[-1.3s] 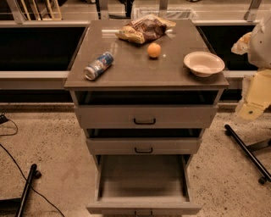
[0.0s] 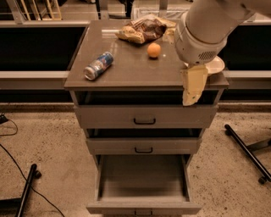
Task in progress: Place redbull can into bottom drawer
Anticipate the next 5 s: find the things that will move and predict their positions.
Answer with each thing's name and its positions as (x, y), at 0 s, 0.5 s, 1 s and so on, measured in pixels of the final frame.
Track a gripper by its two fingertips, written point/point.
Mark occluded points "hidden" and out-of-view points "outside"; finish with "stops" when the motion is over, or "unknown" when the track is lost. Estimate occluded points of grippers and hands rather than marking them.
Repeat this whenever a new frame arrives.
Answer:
blue and silver Red Bull can: (99, 66) (99, 66) (99, 66) (99, 66) (99, 66) (99, 66) (99, 66) (100, 68) (108, 64) (129, 61) (171, 68)
robot gripper with yellow fingers: (164, 37)/(186, 105) (156, 37)/(182, 103) (137, 40)/(168, 94) (111, 45)/(148, 83) (86, 50)/(128, 71) (83, 60)/(119, 77) (83, 66)/(111, 81) (85, 70)/(106, 81) (92, 64)/(109, 76) (112, 58)/(128, 74) (155, 59)/(166, 80)

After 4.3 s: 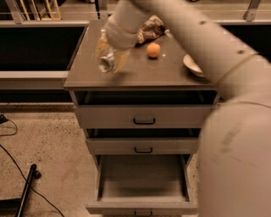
blue and silver Red Bull can: (115, 59) (157, 66) (171, 80) (170, 99) (169, 117) (163, 133) (157, 148) (151, 159) (147, 164) (143, 169) (143, 175)
robot gripper with yellow fingers: (98, 57)/(115, 72) (141, 59)/(154, 78) (155, 72)/(165, 91) (156, 91)/(162, 107) (156, 109)/(159, 124) (152, 123)/(154, 137) (149, 137)/(149, 150) (146, 148)/(144, 161) (143, 153)/(140, 166) (140, 159)/(136, 170) (140, 166)/(136, 177)

